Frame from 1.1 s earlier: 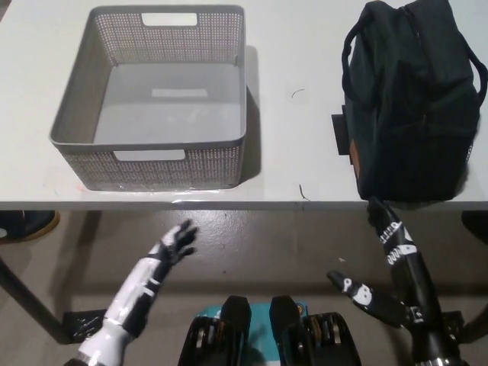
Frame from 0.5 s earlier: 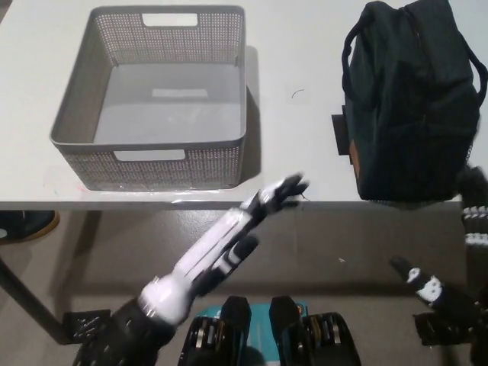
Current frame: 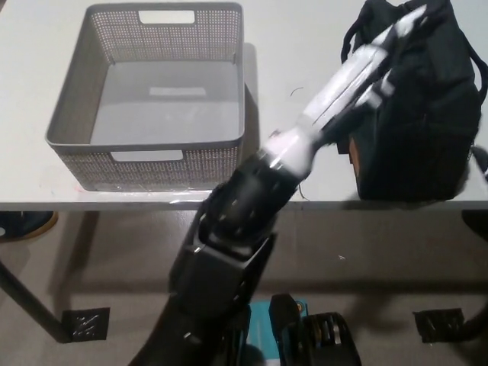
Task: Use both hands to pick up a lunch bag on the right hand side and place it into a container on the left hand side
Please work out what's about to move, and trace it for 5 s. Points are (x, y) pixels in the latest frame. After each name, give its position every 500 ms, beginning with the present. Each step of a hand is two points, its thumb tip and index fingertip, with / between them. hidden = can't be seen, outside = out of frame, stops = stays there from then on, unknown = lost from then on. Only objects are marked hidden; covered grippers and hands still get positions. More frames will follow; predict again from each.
dark green lunch bag: (413, 101) (413, 101) (413, 101) (413, 101) (413, 101) (413, 100) (411, 99) (420, 104) (435, 114) (434, 103) (456, 61)
left hand: (400, 72)/(441, 5) outside outside (361, 0)/(372, 7) (357, 0)/(365, 10) (356, 15)/(364, 30) (366, 51)/(371, 64) (388, 75)/(390, 83) (413, 90)/(414, 95) (414, 72)/(415, 79) (449, 8)/(450, 18)
right hand: (473, 149)/(486, 69) outside outside outside outside (480, 58)/(480, 38) (465, 50)/(472, 42) (468, 55)/(477, 47) (476, 61)/(486, 56) (472, 37)/(486, 32) outside

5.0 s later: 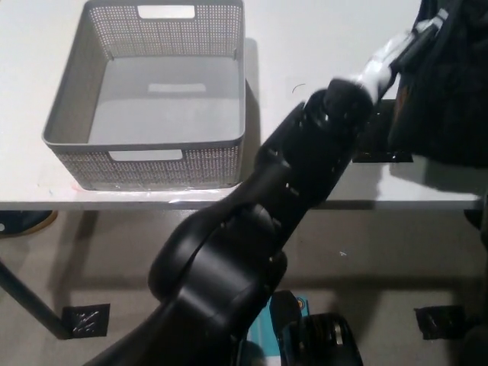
dark green lunch bag: (456, 61) (423, 17) (334, 8) (207, 18) (89, 37) (86, 53) (163, 63) (163, 63) (164, 63) (165, 63) (168, 64)
left hand: (449, 8)/(450, 18) outside outside outside outside outside outside outside outside (70, 225)/(96, 178) (111, 280)/(136, 246)
right hand: outside outside outside outside outside outside outside outside outside (342, 229)/(400, 145) (303, 303)/(343, 243)

